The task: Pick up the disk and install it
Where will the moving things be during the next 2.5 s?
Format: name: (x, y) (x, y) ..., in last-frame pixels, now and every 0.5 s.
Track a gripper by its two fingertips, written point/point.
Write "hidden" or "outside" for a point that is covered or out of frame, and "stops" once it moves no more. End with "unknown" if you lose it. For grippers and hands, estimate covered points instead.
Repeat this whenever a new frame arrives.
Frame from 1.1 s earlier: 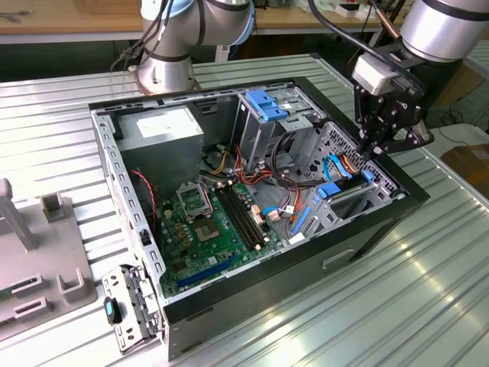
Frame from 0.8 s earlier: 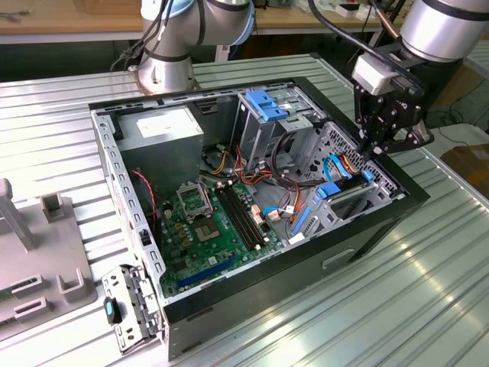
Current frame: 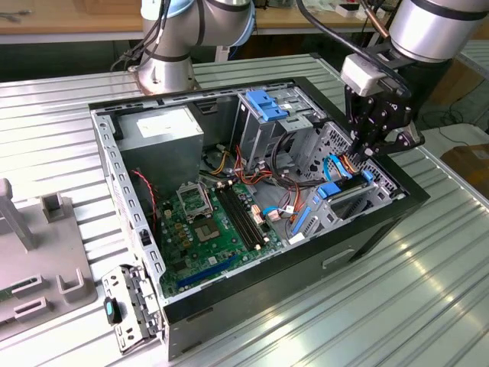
gripper: (357, 151)/(362, 157) (357, 151)/(363, 157) (355, 152)/(361, 158) (349, 152)/(354, 158) (338, 145)/(343, 151) (337, 145)/(343, 151)

